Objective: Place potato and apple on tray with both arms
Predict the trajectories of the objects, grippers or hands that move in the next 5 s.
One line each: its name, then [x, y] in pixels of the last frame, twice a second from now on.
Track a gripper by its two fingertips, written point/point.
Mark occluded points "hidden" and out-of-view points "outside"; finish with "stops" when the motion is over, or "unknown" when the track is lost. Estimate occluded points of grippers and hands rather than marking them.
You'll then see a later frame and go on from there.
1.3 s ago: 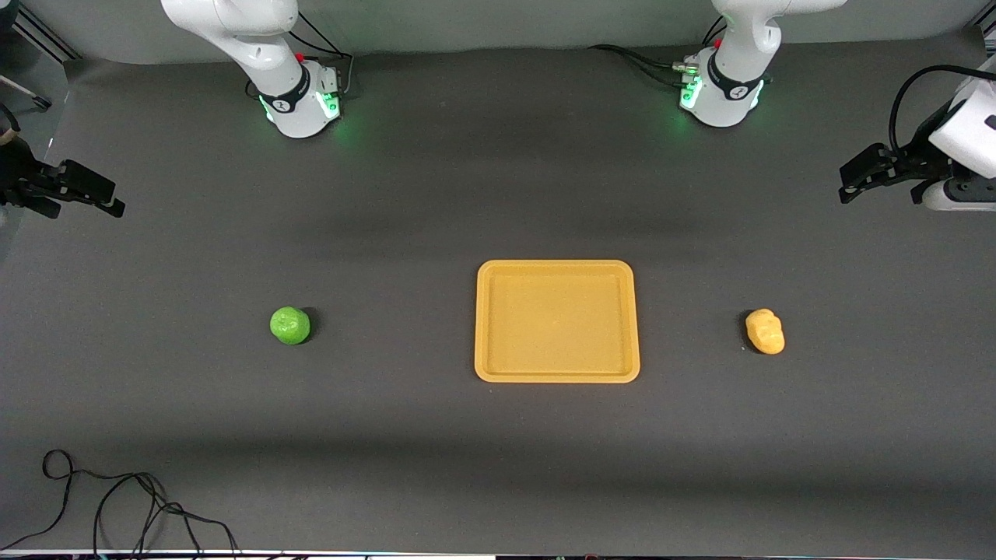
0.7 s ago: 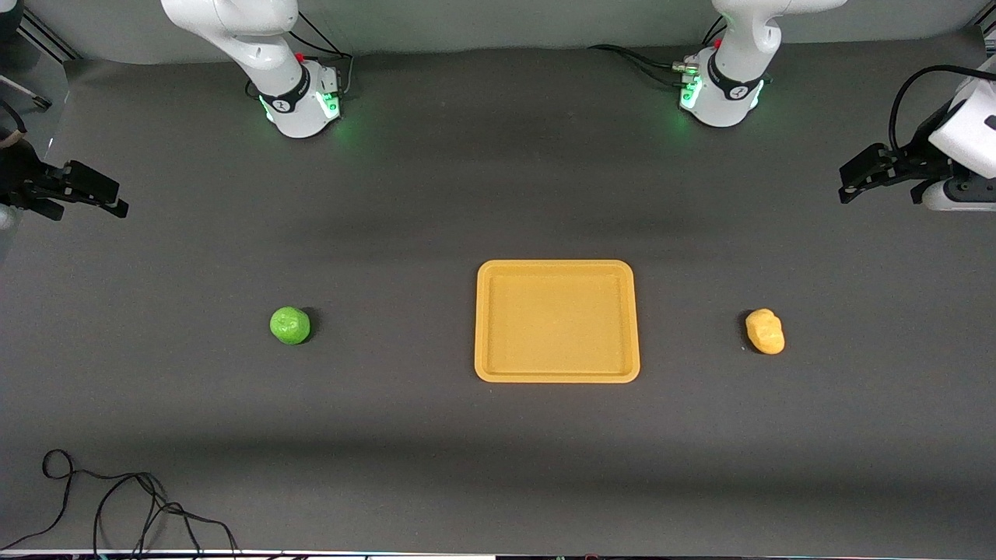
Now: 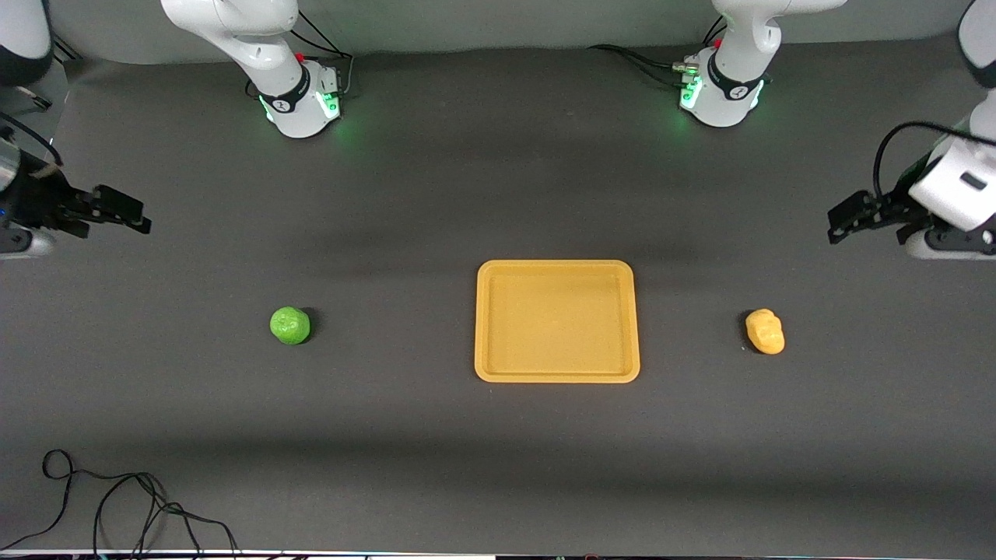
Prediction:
green apple: [289, 325] [289, 325] [289, 325] [289, 325] [289, 325] [289, 325] [281, 323] [285, 313] [330, 307] [385, 301] [443, 296]
yellow potato: [764, 330] [764, 330] [764, 330] [764, 330] [767, 330] [772, 320] hidden hidden hidden hidden [607, 310]
robot's left gripper: [833, 240]/[896, 240] [794, 306]/[849, 307] [764, 336]/[812, 337] [757, 339]/[801, 339] [753, 334]/[789, 333] [760, 326]/[788, 325] [686, 294]/[718, 293] [605, 299]/[634, 297] [592, 309]/[618, 307] [592, 315]/[636, 309] [725, 274]/[783, 270]
robot's right gripper: [91, 233]/[148, 229] [157, 288]/[206, 283] [209, 313]/[253, 309] [262, 327]/[303, 325] [267, 325]/[306, 323] [270, 324]/[308, 323] [270, 327]/[301, 328] [264, 311]/[299, 313] [278, 308]/[313, 310] [302, 305]/[336, 310] [428, 289]/[464, 296]

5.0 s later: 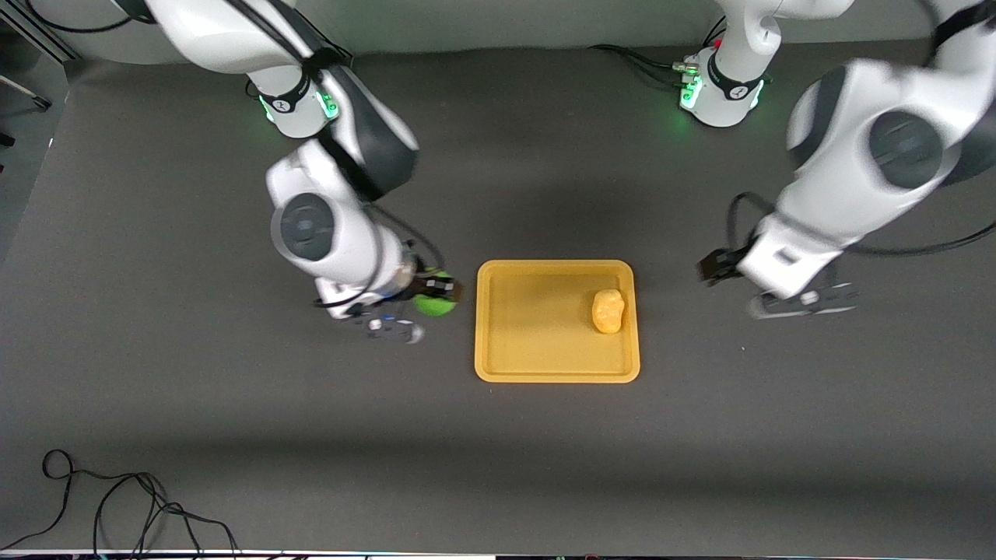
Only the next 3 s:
green apple: [436, 296] [519, 305] [528, 315] stops
robot's left gripper: [713, 279]/[770, 274] [827, 229]/[892, 227] [843, 222]/[908, 222] [853, 214]/[919, 214] stops
robot's right gripper: [418, 289]/[454, 296] [502, 301]/[534, 307] [516, 309]/[546, 316] [509, 313]/[548, 321] [410, 327]/[458, 336] [261, 299]/[312, 305] [148, 252]/[204, 257]

